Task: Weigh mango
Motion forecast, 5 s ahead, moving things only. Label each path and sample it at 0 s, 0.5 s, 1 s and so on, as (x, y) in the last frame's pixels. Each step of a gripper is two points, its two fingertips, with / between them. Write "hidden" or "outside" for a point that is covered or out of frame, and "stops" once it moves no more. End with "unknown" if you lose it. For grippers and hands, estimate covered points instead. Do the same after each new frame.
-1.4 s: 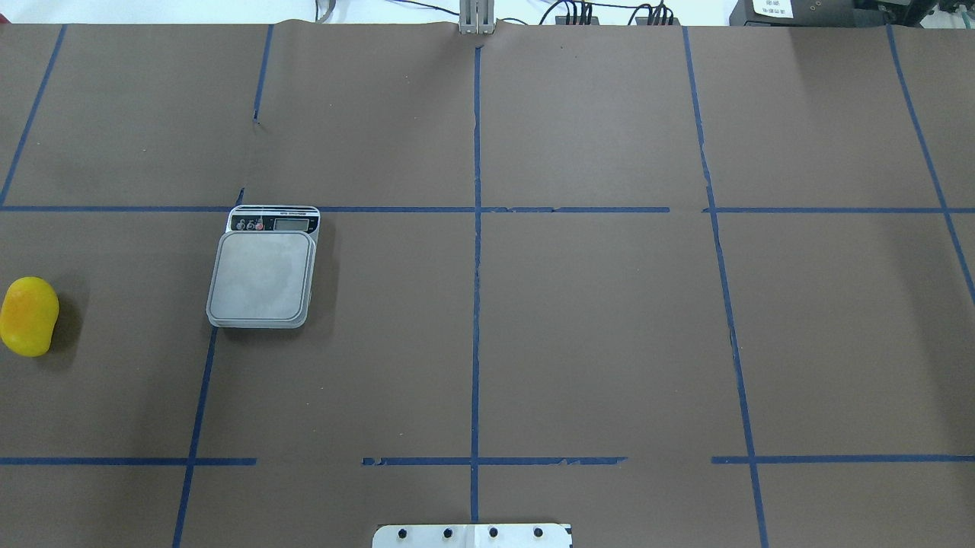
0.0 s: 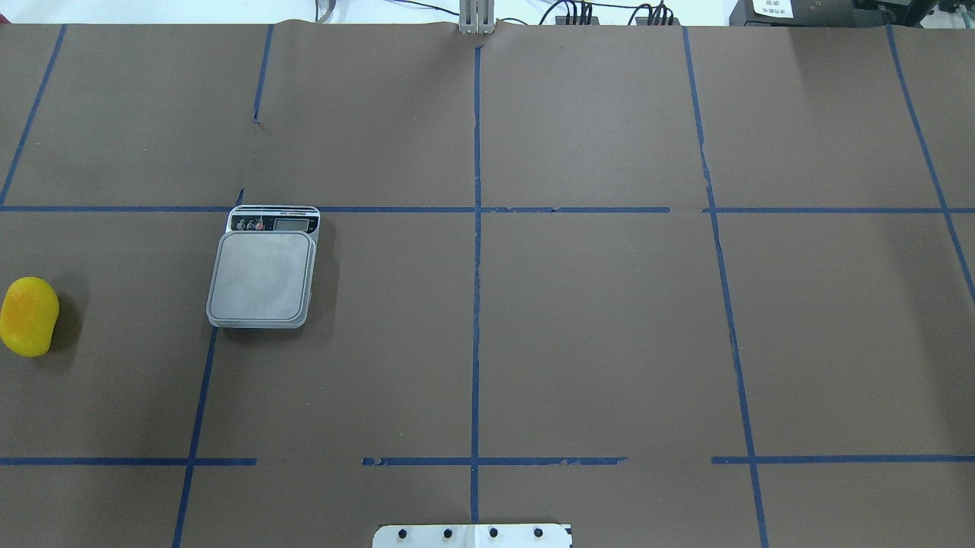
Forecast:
yellow mango: (29, 317) (29, 317) (29, 317) (29, 317) (37, 310) (104, 259) (217, 254) (254, 262) stops
black robot gripper: outside outside outside (46, 297)/(0, 304) (64, 305)/(8, 310) (125, 253)/(74, 259) (239, 250)/(191, 257) (277, 259)/(230, 265) (231, 208)/(166, 217) (20, 149)/(0, 158) outside

